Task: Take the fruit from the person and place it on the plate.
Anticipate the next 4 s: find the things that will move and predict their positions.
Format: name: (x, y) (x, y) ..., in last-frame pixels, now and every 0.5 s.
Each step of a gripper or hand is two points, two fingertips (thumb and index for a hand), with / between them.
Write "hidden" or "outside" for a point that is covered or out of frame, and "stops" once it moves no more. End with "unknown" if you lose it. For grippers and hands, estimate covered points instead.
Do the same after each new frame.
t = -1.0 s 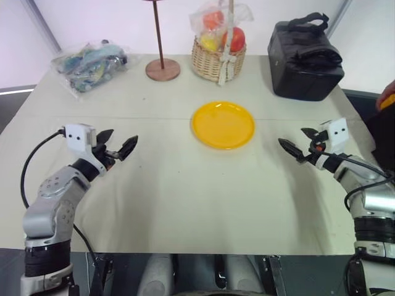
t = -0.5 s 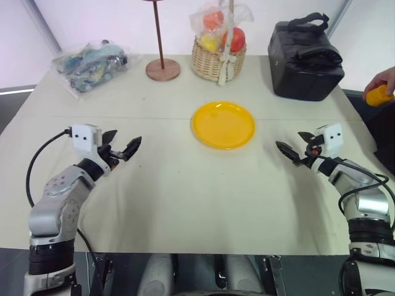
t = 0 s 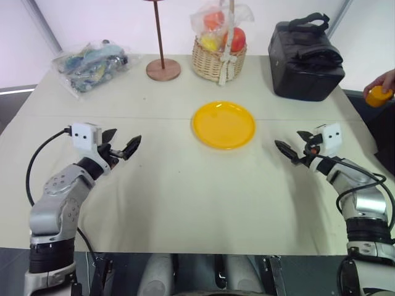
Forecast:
yellow-orange toy fruit: (378, 96) (354, 68) (254, 68) (262, 66) (261, 65) (261, 66) (260, 69) (240, 93) (212, 124)
left gripper: (141, 135)/(117, 129) (141, 136)/(117, 129) (138, 132)/(113, 126) (137, 121)/(115, 110) (130, 87)/(114, 67) (132, 95)/(117, 73) (132, 110)/(117, 89) (133, 139)/(117, 119) (138, 161)/(121, 140)
right gripper: (275, 141)/(296, 131) (273, 140)/(296, 131) (272, 139)/(294, 131) (269, 122)/(290, 116) (271, 105)/(289, 106) (262, 87)/(283, 86) (250, 79)/(279, 74) (223, 95)/(254, 89) (195, 123)/(218, 116)
person's hand: (384, 92)/(364, 97) (367, 61)/(332, 71) (266, 64)/(239, 59) (275, 62)/(247, 59) (275, 60)/(246, 58) (275, 58)/(246, 58) (275, 55)/(246, 59) (281, 57)/(272, 58) (374, 110)/(365, 107)

